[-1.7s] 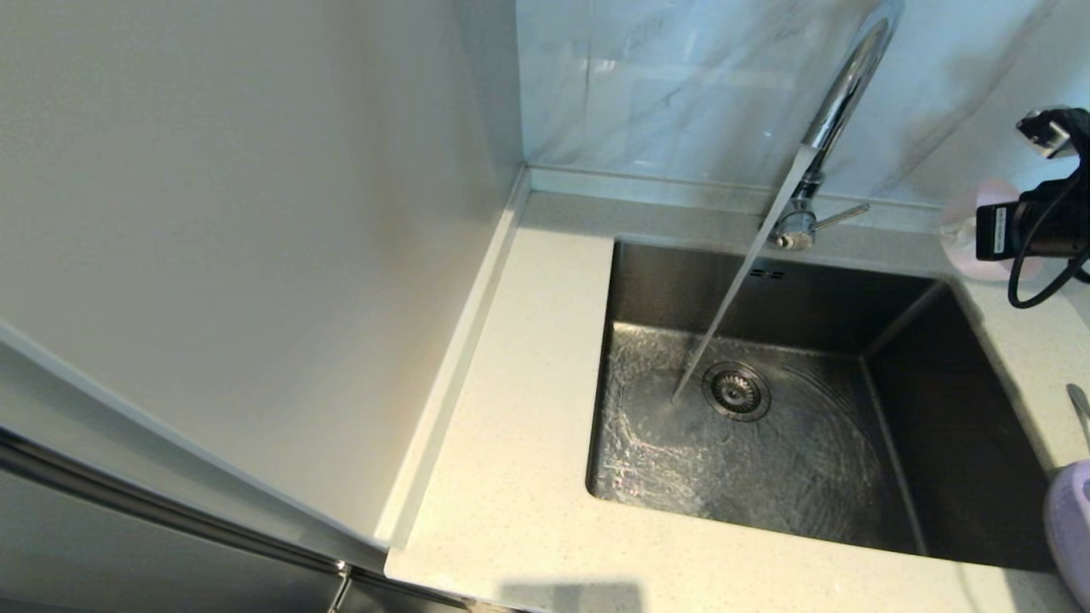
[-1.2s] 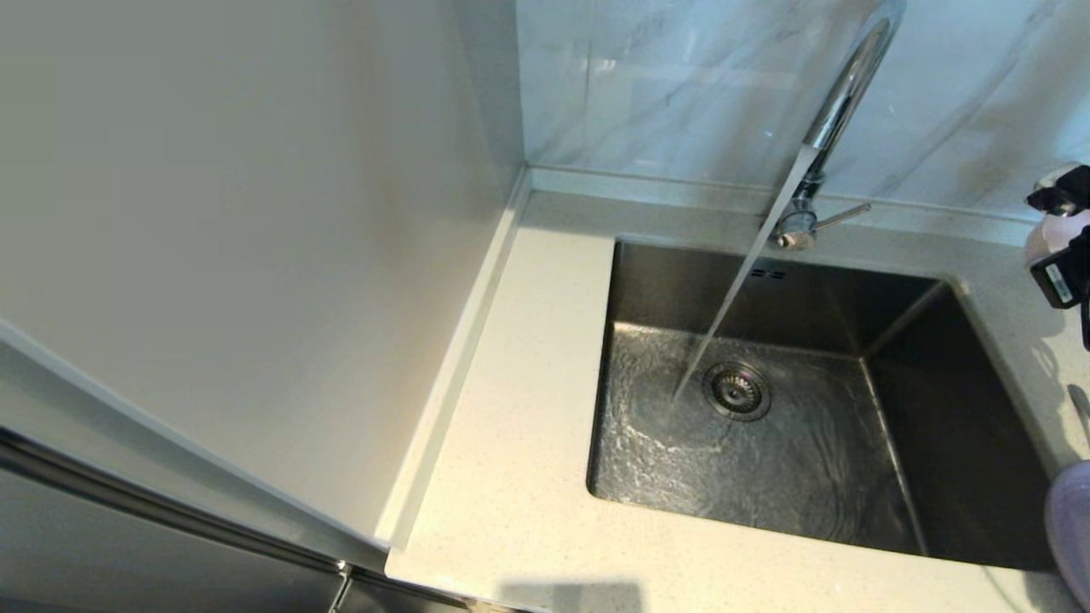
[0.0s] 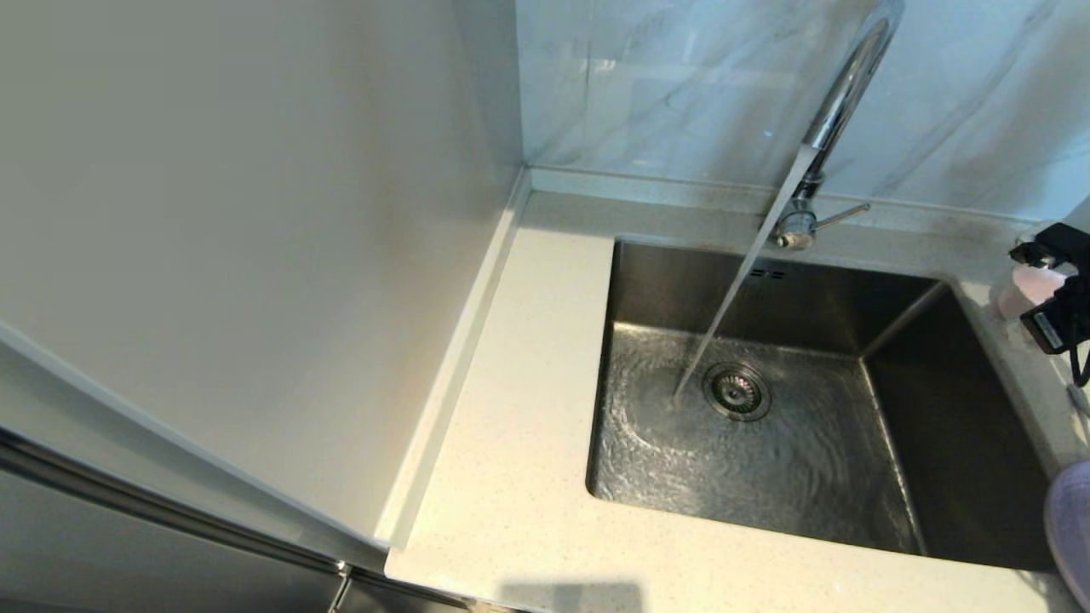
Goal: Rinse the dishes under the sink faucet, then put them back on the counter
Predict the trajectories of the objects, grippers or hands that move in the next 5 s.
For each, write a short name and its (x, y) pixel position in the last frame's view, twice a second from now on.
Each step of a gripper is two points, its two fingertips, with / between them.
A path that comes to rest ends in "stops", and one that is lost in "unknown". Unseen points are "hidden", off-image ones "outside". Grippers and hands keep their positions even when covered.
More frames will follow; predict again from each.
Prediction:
robot's right gripper: (1006, 313)/(1050, 291) (1042, 264)/outside (960, 258)/(1034, 239) (939, 282)/(980, 275) (941, 323)/(943, 323) (856, 269)/(857, 270) (851, 226)/(852, 227) (848, 199)/(849, 199) (849, 178)/(850, 178) (856, 160)/(857, 160) (856, 201)/(857, 201)

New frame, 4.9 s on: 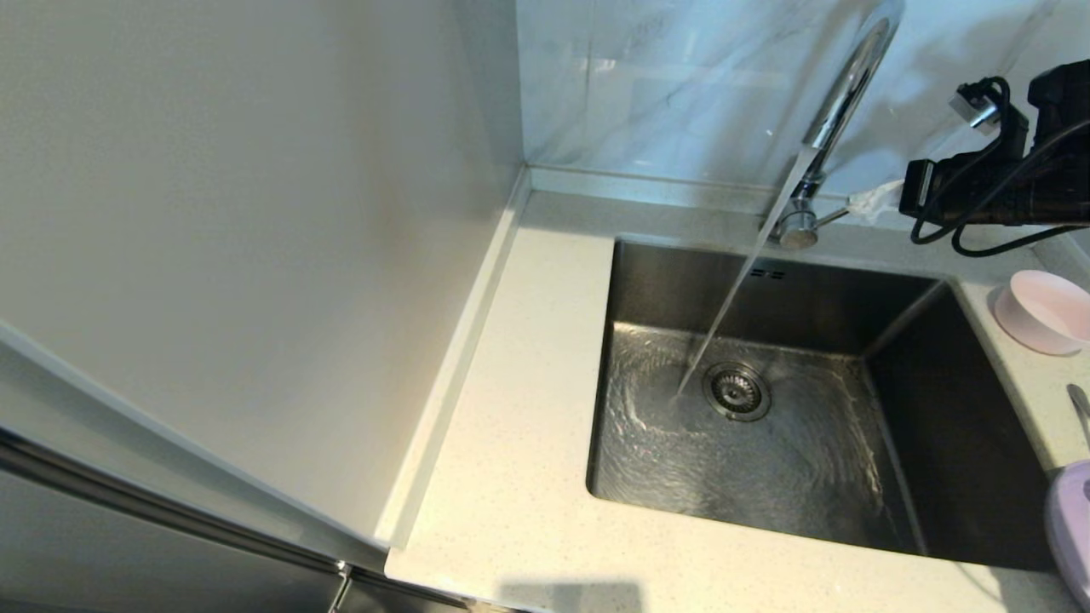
robot's right gripper: (858, 184)/(859, 184) (852, 210)/(853, 210) (846, 205)/(847, 205) (846, 197)/(847, 197) (852, 190)/(853, 190) (864, 183)/(866, 183) (923, 209)/(925, 209) (1018, 250)/(1020, 250) outside outside outside

